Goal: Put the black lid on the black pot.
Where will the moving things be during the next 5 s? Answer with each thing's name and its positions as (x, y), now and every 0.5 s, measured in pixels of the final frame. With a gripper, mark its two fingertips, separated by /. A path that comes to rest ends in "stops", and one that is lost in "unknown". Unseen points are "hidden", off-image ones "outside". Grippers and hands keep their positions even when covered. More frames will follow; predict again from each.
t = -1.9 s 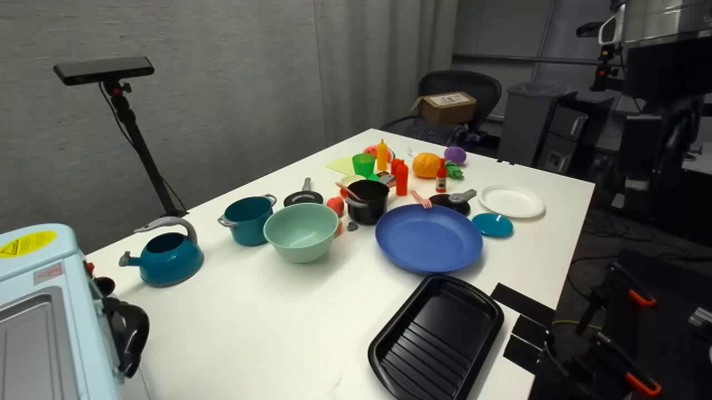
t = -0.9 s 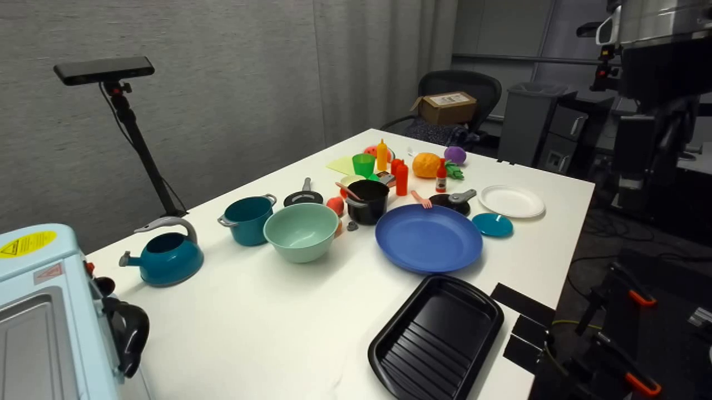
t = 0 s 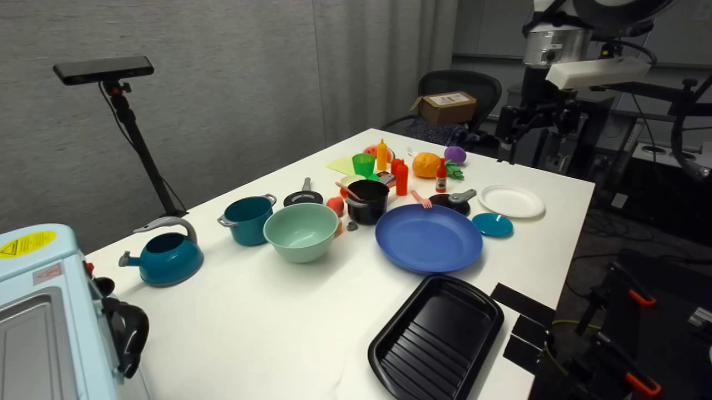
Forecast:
gripper: (550, 155)/(510, 161) (532, 153)/(494, 159) (525, 153)/(487, 159) (500, 155)/(468, 162) (454, 158)/(425, 161) (440, 179)/(410, 181) (441, 183)/(412, 186) (465, 180)/(434, 182) (492, 185)/(461, 180) (503, 182)/(477, 172) (486, 184)/(463, 170)

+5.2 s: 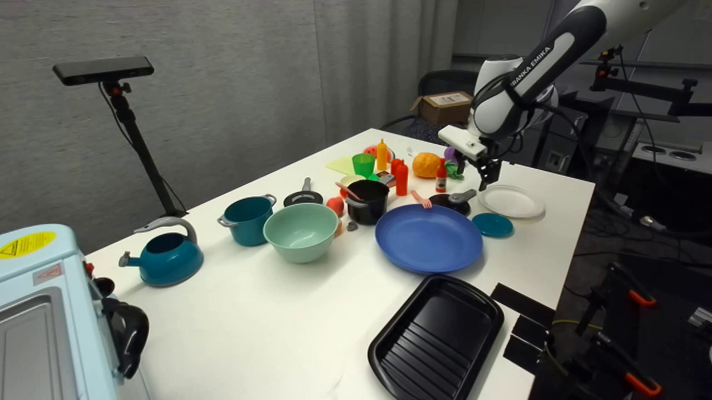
black lid with gray handle: (451, 203) (451, 203) (451, 203) (451, 203) (451, 203) (451, 203) (445, 203) (437, 207) (460, 201) (446, 175) (425, 146)
red sauce bottle with white label: (441, 178) (441, 178) (441, 178) (426, 181) stops
gripper: (482, 189)/(461, 174) (480, 197)/(462, 181) (476, 200)/(457, 184) (465, 198)/(446, 182) (476, 205)/(457, 190) (478, 203)/(459, 188) (465, 200)/(455, 192) (453, 204)/(445, 199) (478, 189)/(469, 187) (488, 164)/(479, 162) (460, 130)/(452, 124)

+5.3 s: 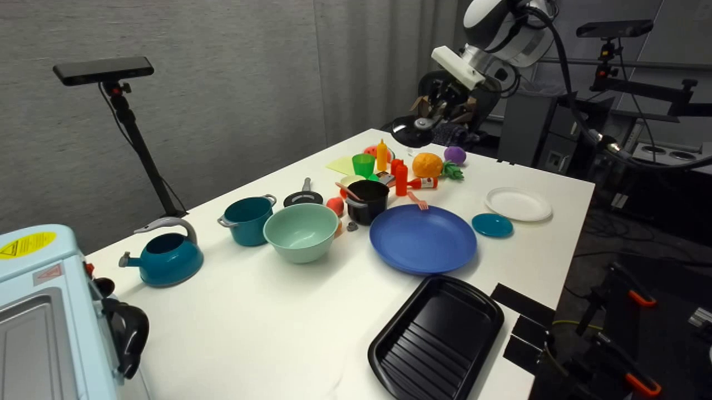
black lid with gray handle: (414, 130) (400, 150) (385, 170) (375, 183) stops
gripper: (435, 128)/(429, 121) (407, 147)/(399, 141) (394, 157)/(385, 153) (394, 174)/(384, 171) (387, 170)/(378, 166) (382, 177)/(372, 174) (379, 177)/(370, 174) (382, 177)/(373, 175) (389, 175)/(365, 170) (393, 164)/(363, 161) (396, 132)/(363, 133)

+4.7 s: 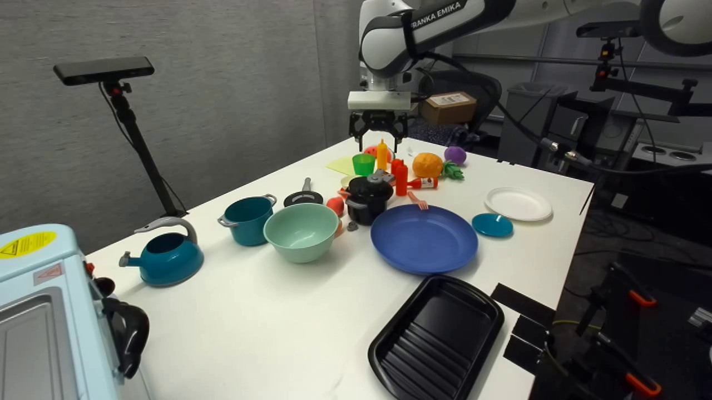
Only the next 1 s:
gripper: (395, 151)/(363, 150) (400, 118)/(365, 121) (433, 103)/(401, 112)

